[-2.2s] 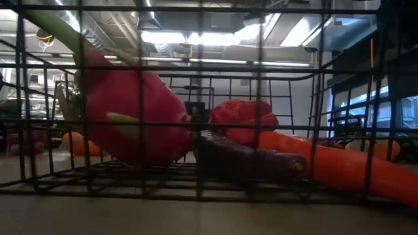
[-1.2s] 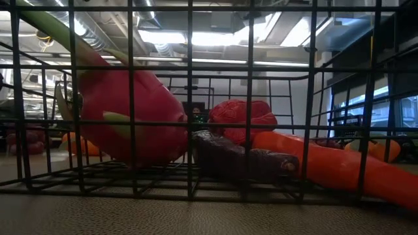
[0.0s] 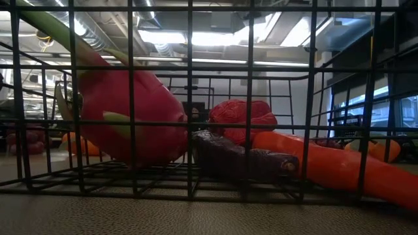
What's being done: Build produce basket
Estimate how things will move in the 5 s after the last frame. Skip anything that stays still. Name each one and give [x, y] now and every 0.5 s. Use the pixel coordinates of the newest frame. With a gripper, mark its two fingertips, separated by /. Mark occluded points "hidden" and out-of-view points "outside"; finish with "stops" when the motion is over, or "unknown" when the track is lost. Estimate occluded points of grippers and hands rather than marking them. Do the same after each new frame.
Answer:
dark red pepper: hidden hidden hidden hidden [289, 82] [284, 81] [283, 105] [282, 140] stops
right gripper: outside outside outside outside [240, 74]/[269, 85] [236, 73]/[266, 84] [231, 75]/[263, 91] [227, 49]/[260, 71] [229, 8]/[259, 29] outside [283, 26]/[291, 30]

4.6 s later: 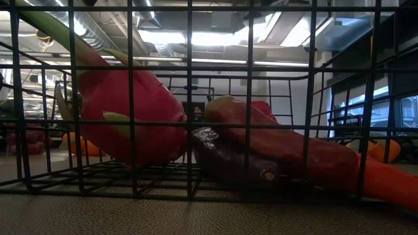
bright red chili pepper: hidden hidden hidden hidden hidden hidden hidden hidden [234, 91] [219, 8] hidden
left gripper: [86, 5]/[91, 5] [89, 9]/[94, 9] [110, 27]/[114, 27] [122, 42]/[126, 41] [122, 44]/[126, 43] [122, 44]/[126, 43] [122, 44]/[126, 43] [122, 44]/[126, 43] [123, 43]/[127, 42] [123, 40]/[127, 39] [121, 31]/[125, 30]
right gripper: outside [276, 33]/[283, 37] [237, 70]/[248, 73] [213, 108]/[233, 110] [208, 131]/[230, 132] [206, 142]/[227, 144] [212, 144]/[223, 144] [227, 127]/[237, 127] [238, 88]/[248, 88] [225, 4]/[244, 3] outside

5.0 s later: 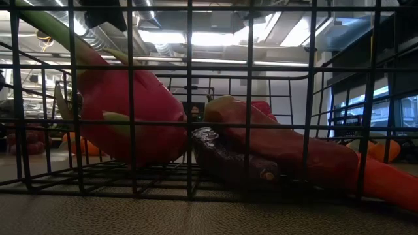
bright red chili pepper: hidden [281, 1] [296, 57] [296, 57] [296, 80] [296, 99] stops
left gripper: [121, 31]/[125, 30] [97, 20]/[101, 19] [97, 20]/[101, 19] [97, 20]/[101, 19] [96, 21]/[101, 19] [95, 21]/[100, 20] [91, 21]/[96, 19] [76, 19]/[81, 18] [66, 19]/[71, 18] [76, 24]/[81, 22] [86, 28]/[91, 27]
right gripper: outside outside [341, 37]/[312, 47] [343, 37]/[313, 46] [358, 28]/[329, 50] [370, 21]/[341, 54] outside outside outside outside outside

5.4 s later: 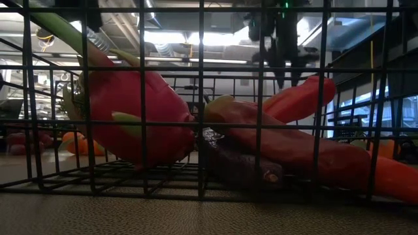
left gripper: [94, 32]/[99, 31] [102, 37]/[106, 36] [108, 41]/[112, 40] [108, 42]/[112, 41] [108, 42]/[112, 41] [108, 42]/[112, 41] [108, 42]/[112, 41] [108, 42]/[112, 41] [108, 42]/[112, 41] [108, 37]/[113, 36] [108, 34]/[113, 32]
right gripper: [281, 89]/[294, 89] [283, 112]/[300, 113] [285, 133]/[306, 134] [286, 140]/[307, 141] [288, 143]/[305, 143] [285, 141]/[297, 141] [280, 138]/[289, 138] [256, 112]/[265, 112] [242, 67]/[252, 67] outside outside

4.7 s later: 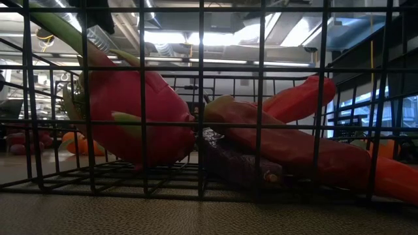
long green pepper: hidden [291, 13] [304, 37] [323, 93] [330, 119] stops
left gripper: [108, 35]/[113, 33] [108, 33]/[113, 32] [108, 33]/[112, 31] [108, 33]/[112, 31] [102, 35]/[107, 34] [93, 40]/[99, 39] [85, 44]/[91, 44] [79, 46]/[85, 46] [75, 48]/[82, 48] [71, 51]/[78, 50] [67, 57]/[75, 55]
right gripper: outside [278, 5]/[304, 12] [272, 35]/[297, 44] [263, 47]/[289, 68] outside outside outside outside outside outside outside

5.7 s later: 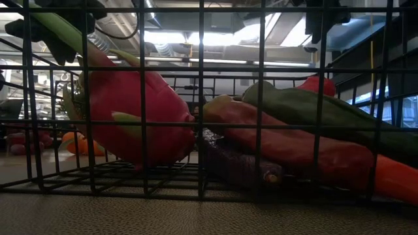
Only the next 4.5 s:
left gripper: [61, 65]/[71, 63] [54, 64]/[65, 61] [39, 63]/[57, 61] [32, 72]/[61, 75] [44, 85]/[69, 89] [45, 97]/[76, 103] [52, 111]/[89, 114] [47, 125]/[84, 126] [37, 136]/[75, 134] [30, 137]/[71, 134]
right gripper: [314, 43]/[318, 42] [312, 43]/[316, 42] [312, 43]/[315, 42] [312, 43]/[315, 42] [312, 43]/[315, 42] [310, 43]/[313, 41] [296, 33]/[300, 31] [290, 27]/[294, 25] stops

